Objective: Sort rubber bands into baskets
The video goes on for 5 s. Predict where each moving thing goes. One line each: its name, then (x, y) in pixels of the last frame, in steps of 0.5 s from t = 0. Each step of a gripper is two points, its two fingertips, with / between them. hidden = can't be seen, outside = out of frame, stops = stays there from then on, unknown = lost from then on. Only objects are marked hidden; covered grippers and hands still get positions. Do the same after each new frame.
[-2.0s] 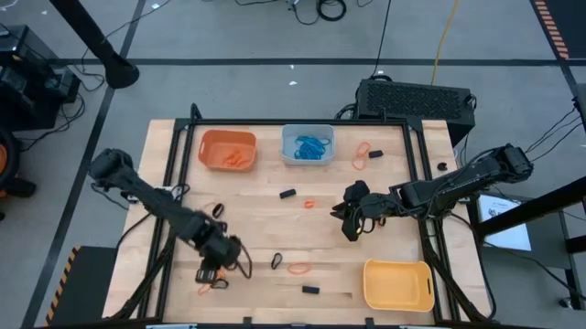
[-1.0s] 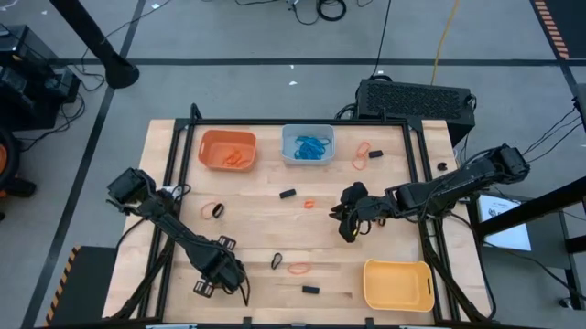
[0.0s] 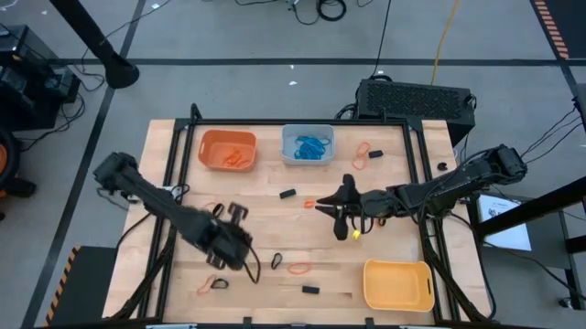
orange rubber band: (359, 163) (359, 163) hidden hidden hidden hidden hidden hidden hidden (336, 203) (331, 208)
robot's left gripper: (241, 233)/(241, 233) (240, 165)/(240, 165) (237, 146)/(237, 146) (236, 148)/(237, 149) (228, 146)/(233, 150) (253, 145)/(257, 151) (281, 168)/(283, 175) (281, 167)/(282, 175) (283, 176)/(284, 184) (307, 206)/(305, 215) (322, 207)/(320, 216)
robot's right gripper: (315, 206)/(317, 202) (315, 188)/(316, 184) (326, 167)/(329, 163) (338, 161)/(341, 157) (339, 160)/(341, 156) (348, 158)/(351, 156) (354, 164)/(357, 162) (353, 168)/(356, 166) (354, 172)/(354, 172) (337, 200)/(337, 200) (333, 213)/(333, 213)

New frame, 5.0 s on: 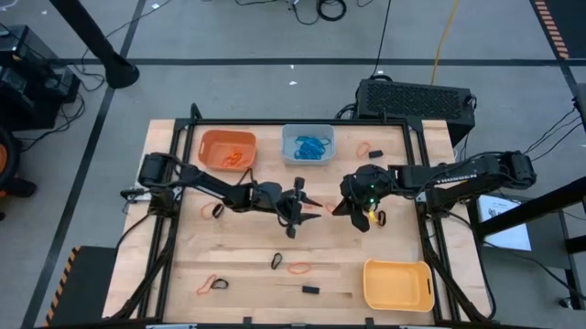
orange rubber band: (331, 208) (330, 208) (329, 208) (321, 203) (299, 186) hidden hidden hidden hidden hidden (235, 160)
robot's left gripper: (323, 207)/(321, 216) (330, 204)/(329, 214) (331, 206)/(330, 213) (329, 203)/(329, 203) (286, 167)/(286, 167) (240, 143)/(240, 143) (230, 152)/(231, 153) (231, 144)/(232, 149) (227, 138)/(232, 149) (262, 157)/(265, 169) (308, 197)/(308, 209)
robot's right gripper: (333, 214)/(333, 214) (332, 214)/(332, 214) (331, 213)/(331, 213) (329, 207)/(329, 204) (330, 207)/(329, 198) (345, 213)/(347, 206) (350, 218)/(353, 212) stops

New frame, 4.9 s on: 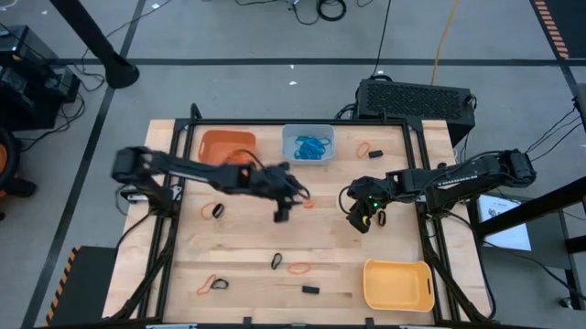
small orange rubber band: (309, 204) hidden hidden hidden hidden hidden hidden hidden hidden hidden (230, 160)
robot's left gripper: (303, 190)/(303, 202) (310, 197)/(311, 209) (306, 199)/(306, 200) (259, 158)/(259, 159) (229, 154)/(229, 154) (231, 154)/(231, 154) (232, 155)/(232, 155) (227, 151)/(232, 159) (234, 153)/(238, 161) (257, 175)/(258, 185) (264, 192)/(261, 203)
robot's right gripper: (346, 218)/(349, 211) (347, 219)/(349, 212) (347, 219)/(349, 212) (347, 218)/(349, 212) (344, 218)/(347, 211) (367, 233)/(371, 226) (370, 226)/(375, 219) (372, 225)/(378, 218) (376, 217)/(376, 217) (374, 218)/(374, 218) (372, 227)/(374, 222)

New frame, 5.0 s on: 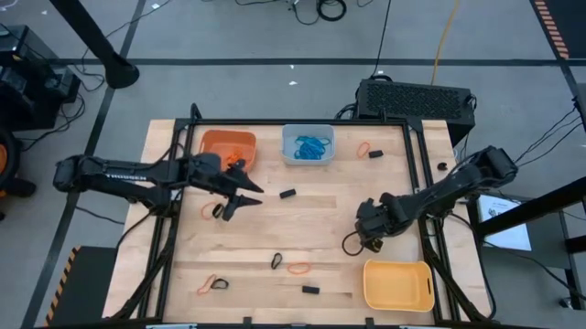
robot's left gripper: (264, 192)/(261, 203) (266, 190)/(264, 201) (266, 190)/(264, 201) (265, 190)/(264, 201) (265, 190)/(263, 201) (265, 192)/(263, 203) (268, 196)/(266, 207) (269, 204)/(267, 215) (272, 204)/(270, 215) (292, 225)/(288, 236) (314, 236)/(310, 248)
robot's right gripper: (372, 227)/(374, 222) (379, 227)/(382, 218) (384, 222)/(384, 222) (379, 224)/(379, 224) (379, 228)/(382, 225) (374, 234)/(380, 226) (367, 239)/(371, 230) (366, 243)/(364, 232) (363, 238)/(363, 237) (344, 228)/(344, 228) (325, 227)/(325, 227)

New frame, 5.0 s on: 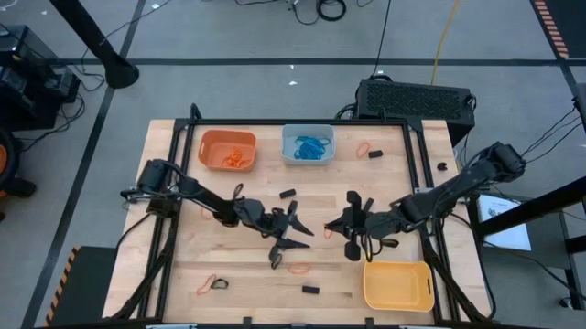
orange rubber band: (328, 231) (327, 231) (327, 228) (327, 228) (326, 225) (325, 222) (324, 219) (323, 215) (312, 196) hidden hidden
robot's left gripper: (314, 236)/(310, 248) (323, 226)/(322, 237) (323, 220)/(323, 230) (323, 220)/(323, 229) (323, 223)/(322, 232) (324, 219)/(323, 227) (324, 215)/(324, 221) (324, 218)/(324, 218) (310, 195)/(310, 195) (246, 153)/(246, 153) (225, 148)/(225, 149)
robot's right gripper: (325, 227)/(325, 227) (324, 227)/(324, 227) (324, 224)/(324, 224) (324, 222)/(324, 222) (324, 221)/(324, 221) (323, 217)/(323, 217) (323, 215)/(323, 215) (322, 216)/(323, 213) (324, 222)/(326, 210) stops

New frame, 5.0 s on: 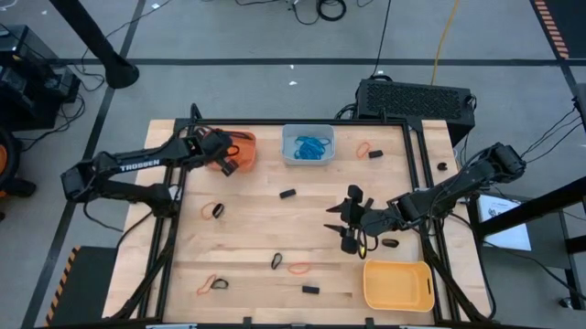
robot's left gripper: (225, 148)/(225, 149) (223, 150)/(224, 151) (220, 149)/(225, 154) (224, 144)/(230, 151) (257, 163)/(261, 172) (275, 200)/(276, 210) (288, 227)/(287, 237) (287, 238)/(286, 248) (291, 254)/(288, 265) (299, 260)/(296, 270) (295, 259)/(293, 268)

